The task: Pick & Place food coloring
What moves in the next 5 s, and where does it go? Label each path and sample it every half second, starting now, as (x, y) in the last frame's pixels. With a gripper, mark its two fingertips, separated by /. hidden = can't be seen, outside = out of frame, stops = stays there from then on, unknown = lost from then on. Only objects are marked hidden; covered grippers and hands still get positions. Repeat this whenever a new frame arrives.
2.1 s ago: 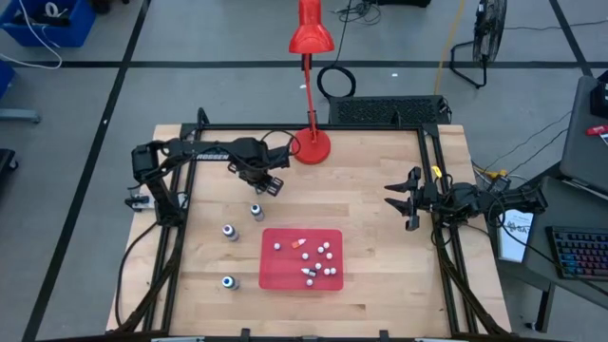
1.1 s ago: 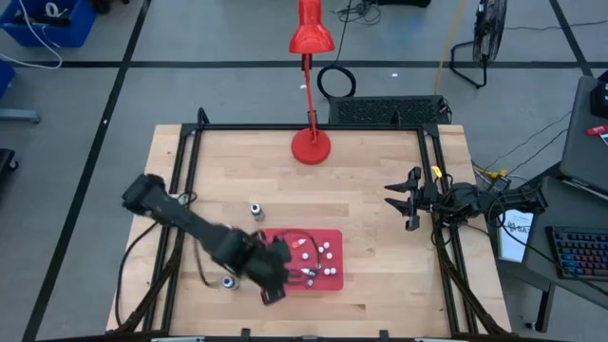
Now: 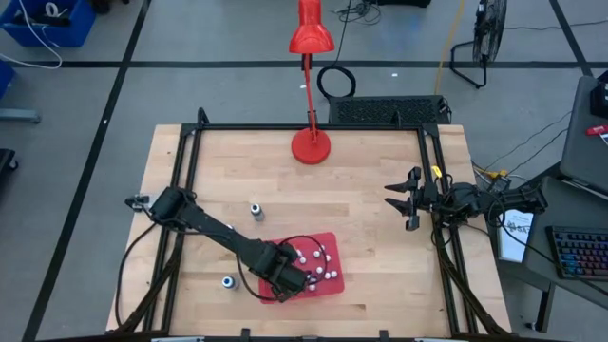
robot's left gripper: (267, 263)/(278, 281) (258, 223)/(273, 241) (247, 192)/(264, 204) (246, 200)/(260, 211) (249, 207)/(261, 218) (252, 207)/(262, 216) (256, 204)/(262, 210) (287, 227)/(292, 235) (288, 260)/(293, 269) (288, 256)/(292, 264) (285, 257)/(290, 265)

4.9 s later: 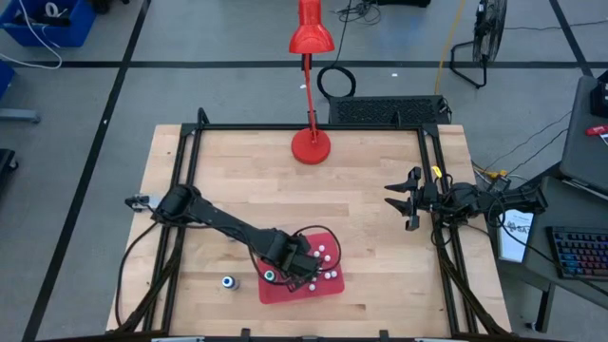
purple food coloring bottle: (231, 233) (231, 233) (231, 233) (231, 233) hidden hidden hidden (274, 228) hidden hidden hidden
robot's left gripper: (284, 257)/(289, 265) (283, 252)/(293, 269) (245, 220)/(262, 239) (242, 213)/(258, 229) (216, 219)/(233, 229) (223, 228)/(237, 237) (225, 231)/(233, 237) (259, 227)/(265, 233) (299, 258)/(302, 268) (294, 267)/(298, 276) (289, 271)/(293, 280)

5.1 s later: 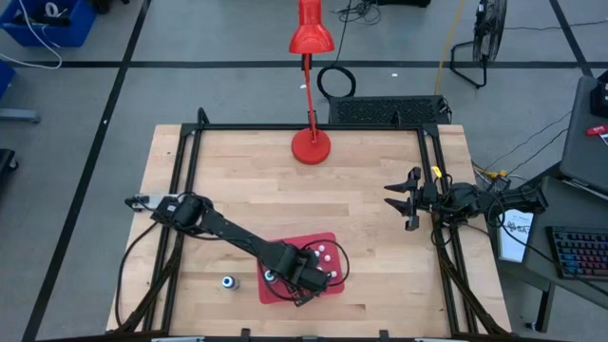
robot's left gripper: (289, 271)/(293, 280) (289, 266)/(302, 289) (278, 253)/(289, 273) (249, 275)/(259, 290) (221, 247)/(234, 257) (221, 265)/(233, 273) (220, 268)/(233, 274) (223, 274)/(235, 282) stops

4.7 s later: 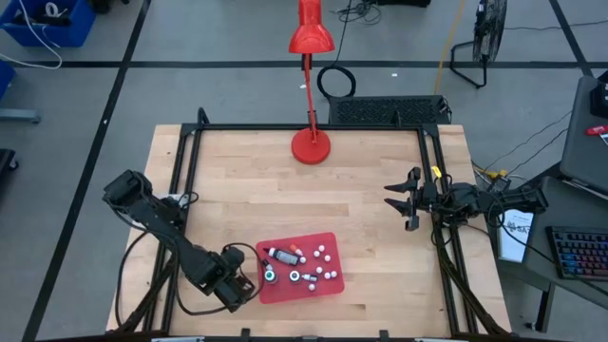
robot's left gripper: (226, 277)/(238, 285) (226, 277)/(238, 285) (226, 277)/(238, 285) (234, 282)/(240, 288) (236, 269)/(242, 275) (279, 257)/(280, 265) (295, 280)/(296, 291) (277, 283)/(280, 293) (281, 284)/(284, 294) (285, 285)/(288, 294) (284, 280)/(293, 301)

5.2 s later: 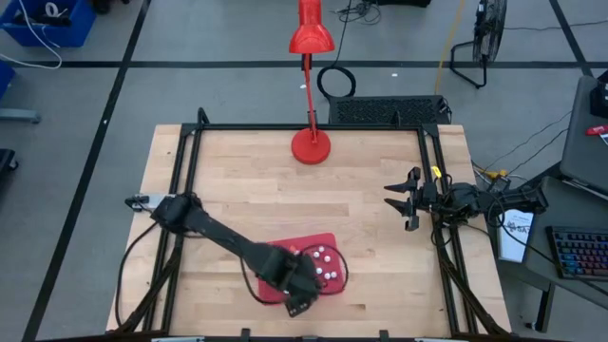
robot's left gripper: (287, 273)/(298, 297) (284, 220)/(289, 254) (253, 185)/(247, 219) (239, 178)/(236, 204) (238, 184)/(234, 210) (238, 180)/(238, 202) stops

